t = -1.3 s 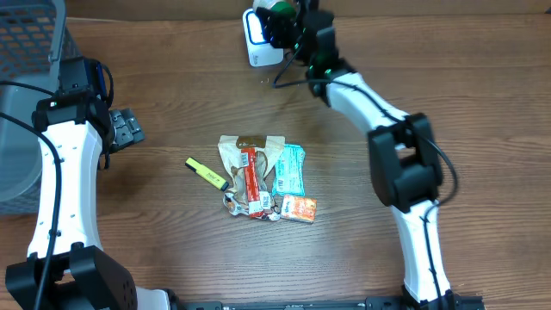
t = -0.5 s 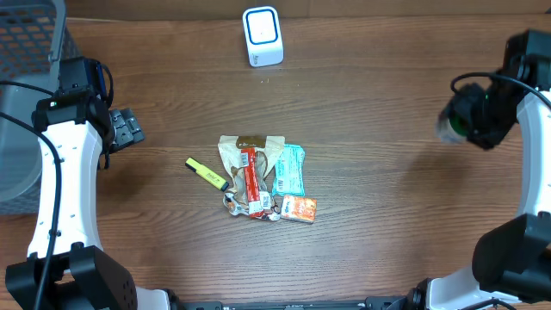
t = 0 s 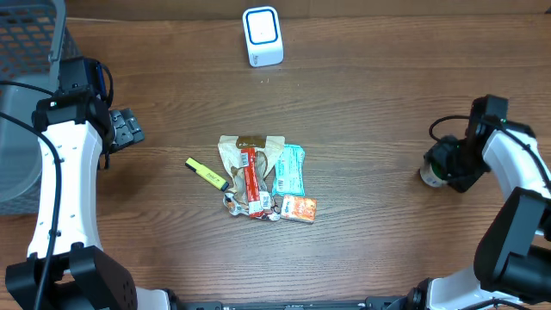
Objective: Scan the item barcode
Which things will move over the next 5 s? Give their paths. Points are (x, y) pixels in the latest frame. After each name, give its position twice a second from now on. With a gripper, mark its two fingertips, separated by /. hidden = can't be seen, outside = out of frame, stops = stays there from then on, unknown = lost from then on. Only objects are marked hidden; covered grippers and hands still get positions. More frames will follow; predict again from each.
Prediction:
red stick packet: (251, 182) (251, 182) (251, 182) (251, 182) (251, 182) (251, 182) (251, 182) (251, 186) (251, 197) (252, 208) (257, 208)
robot's right gripper: (429, 162)/(448, 180) (426, 158)/(455, 187) (403, 119)/(420, 131) (284, 165)/(299, 164) (243, 198)/(257, 194) (251, 202)/(265, 200) (255, 204)/(263, 202) (258, 205)/(262, 205) (273, 209)/(273, 209) (279, 225)/(279, 225) (283, 219)/(283, 219)

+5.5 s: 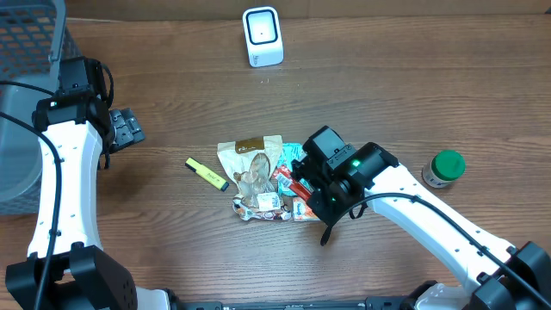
red stick packet: (296, 187) (313, 214) stops
robot's right gripper: (321, 209)/(321, 209) (330, 227)/(330, 227) (322, 230)/(335, 217) (330, 216)/(343, 207) (331, 230)/(340, 225) (328, 228)/(340, 221) (329, 226)/(339, 220) (325, 224)/(338, 216) (324, 224)/(335, 217) (320, 224)/(332, 216) (321, 222)/(330, 220)

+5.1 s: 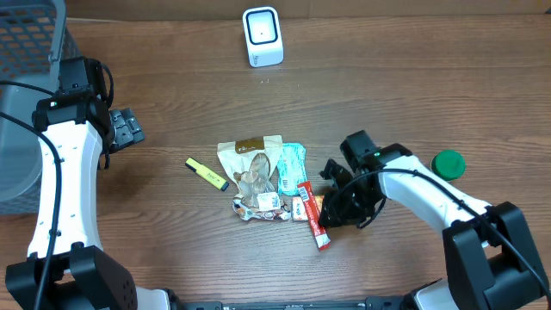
red stick packet: (313, 215) (313, 217) (313, 216) (305, 197) (296, 182) (289, 185) (276, 177) (269, 171) (267, 169) (266, 168) (284, 190)
robot's left gripper: (82, 157)/(126, 138) (82, 157)/(126, 138) (82, 157)/(126, 138) (82, 157)/(126, 138) (82, 157)/(126, 138) (82, 152)/(126, 132) (201, 142)/(224, 137) (246, 153)/(261, 157) (264, 150)/(271, 153) (268, 150)/(268, 150) (249, 143)/(249, 143)
robot's right gripper: (321, 226)/(331, 225) (322, 239)/(334, 237) (322, 241)/(332, 239) (326, 236)/(326, 236) (304, 209)/(304, 209) (298, 210)/(298, 210) (281, 206)/(281, 206) (268, 201)/(268, 201) (268, 201)/(268, 201) (263, 200)/(269, 194) (273, 187)/(281, 182)

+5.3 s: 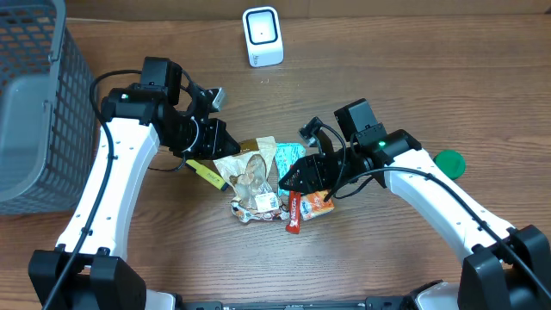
red stick packet: (294, 203) (294, 203) (294, 200) (294, 199) (294, 198) (294, 197) (284, 186) (273, 172) (289, 62) (273, 47) (257, 33)
robot's left gripper: (230, 150)/(231, 150) (217, 148)/(226, 147) (214, 144)/(229, 144) (205, 145)/(226, 144) (203, 144)/(226, 144) (191, 132)/(219, 130) (163, 126)/(201, 119) (121, 126)/(164, 110) stops
robot's right gripper: (282, 187)/(295, 184) (288, 212)/(304, 212) (293, 211)/(299, 212) (294, 216)/(301, 217) (291, 218)/(301, 221) (292, 217)/(301, 219) (293, 218)/(294, 218) (285, 200)/(285, 200) (306, 93)/(306, 93) (293, 37)/(293, 37) (296, 47)/(296, 47)

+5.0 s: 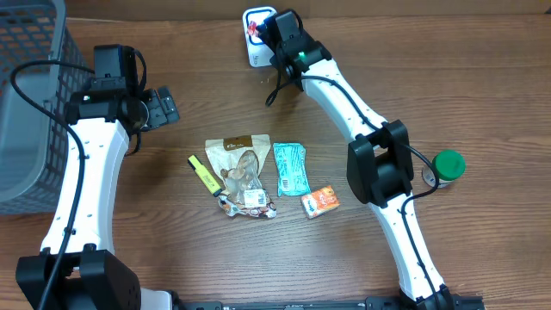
red stick packet: (257, 33) (260, 37) (355, 5) (405, 118) (399, 146) (399, 146) hidden hidden hidden (399, 146) (399, 146)
robot's right gripper: (296, 47)/(296, 47) (300, 53)/(300, 53) (374, 32)/(374, 32) (409, 137)/(411, 137) (393, 141)/(416, 147) (343, 158)/(364, 166) (324, 190)/(343, 206) (321, 185)/(339, 201) (318, 188)/(337, 205) (320, 191)/(337, 207) (319, 205)/(335, 219)

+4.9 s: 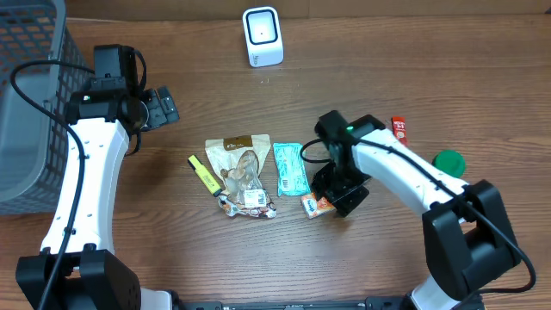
small orange packet: (320, 201) (320, 202) (333, 193) (345, 184) (352, 174) (336, 163) (336, 163) (336, 163) stops
robot's right gripper: (321, 202)/(337, 216) (319, 208)/(331, 221) (350, 182)/(361, 191) (366, 164)/(380, 174) (366, 178)/(371, 182) (348, 163)/(360, 168) (341, 156)/(351, 159) (340, 160)/(350, 163) stops

